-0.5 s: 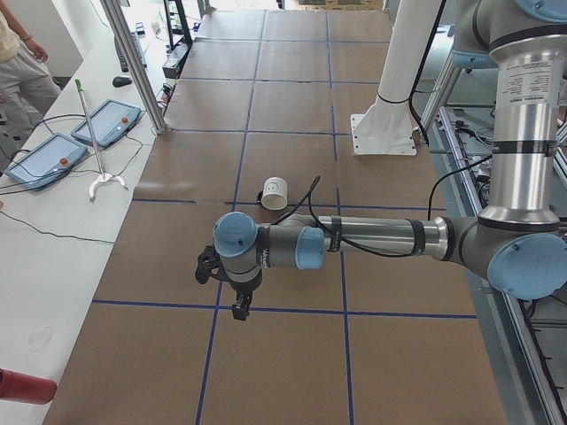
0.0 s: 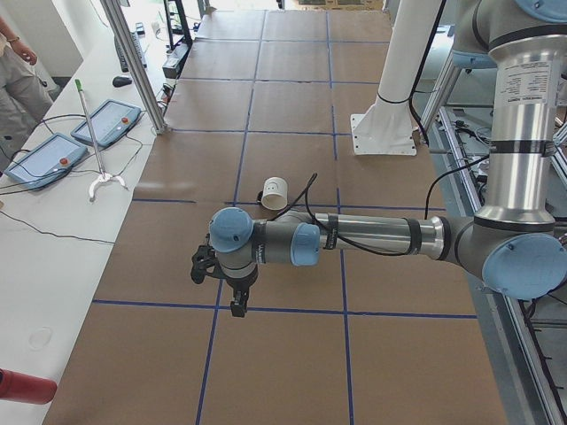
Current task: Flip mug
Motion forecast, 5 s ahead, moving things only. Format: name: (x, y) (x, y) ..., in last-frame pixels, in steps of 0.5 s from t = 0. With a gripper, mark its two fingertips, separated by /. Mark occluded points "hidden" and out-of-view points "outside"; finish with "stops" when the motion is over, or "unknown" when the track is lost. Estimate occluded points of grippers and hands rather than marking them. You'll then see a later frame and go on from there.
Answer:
white mug with black handle: (274, 193) hidden hidden hidden (274, 193) (273, 186) (272, 179) (270, 168) (266, 152) (266, 141) (270, 134)
black robot gripper: (237, 316)/(239, 311) (246, 282)/(248, 277) (255, 249)/(257, 243) (264, 215)/(267, 209) (273, 202)/(273, 195) (274, 193)/(273, 186) (274, 185)/(273, 179) (272, 174)/(271, 167) (267, 157)/(267, 151) (266, 142)/(267, 138) (269, 130)/(270, 130)

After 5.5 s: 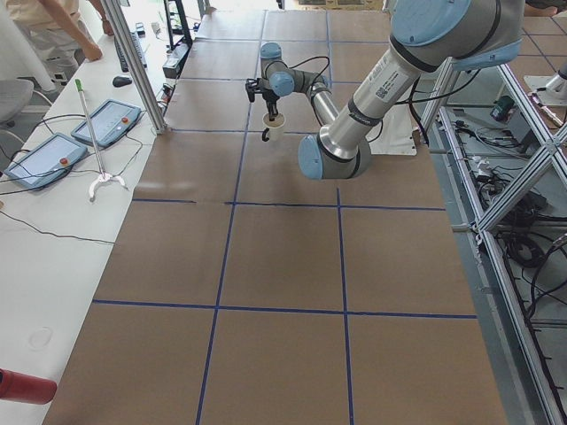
black robot gripper: (272, 118)/(273, 121) (271, 117)/(272, 121) (271, 116)/(270, 120) (264, 130)/(263, 133) (241, 190)/(237, 187) (228, 241)/(224, 235) (238, 277)/(236, 270) (247, 312)/(248, 306) (251, 327)/(254, 321) stops

